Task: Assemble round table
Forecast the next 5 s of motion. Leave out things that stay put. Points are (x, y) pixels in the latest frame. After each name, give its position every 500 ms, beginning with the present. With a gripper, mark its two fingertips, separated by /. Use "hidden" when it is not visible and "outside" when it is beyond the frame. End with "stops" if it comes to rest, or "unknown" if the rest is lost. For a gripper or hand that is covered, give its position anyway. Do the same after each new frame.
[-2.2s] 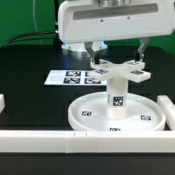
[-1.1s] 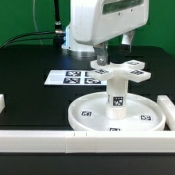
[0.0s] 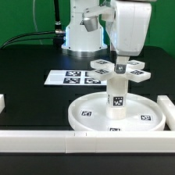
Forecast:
white cylindrical table leg: (117, 94) (117, 94) (117, 94) (117, 93) (117, 92) (116, 91) (116, 90) (116, 90) (117, 92) stops
white round tabletop: (117, 115) (117, 115) (117, 115) (117, 114) (116, 113) (116, 112) (116, 111) (116, 111) (116, 113) stops
gripper: (119, 71)/(114, 61) (121, 74)/(118, 64) (119, 77)/(116, 67) (114, 76)/(114, 68) (110, 73)/(125, 68) (107, 72)/(128, 70) (107, 70)/(129, 72) (109, 69)/(127, 73) (115, 69)/(123, 75) (116, 57)/(128, 63) (114, 53)/(133, 58)

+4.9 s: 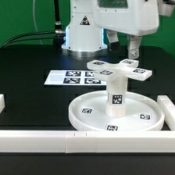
gripper: (116, 52)/(131, 57) (111, 58)/(142, 59) (108, 60)/(141, 57) (109, 61)/(137, 56) (117, 62)/(129, 55) (118, 63)/(120, 55) (124, 66)/(115, 58) (122, 72)/(113, 63) (121, 76)/(113, 66) (119, 75)/(114, 68) (113, 73)/(120, 67)

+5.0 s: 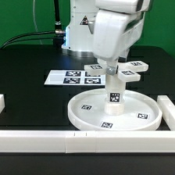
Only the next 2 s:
gripper: (113, 73)/(120, 67) (110, 72)/(124, 68) (107, 70)/(128, 69) (107, 68)/(129, 70) (109, 67)/(128, 71)

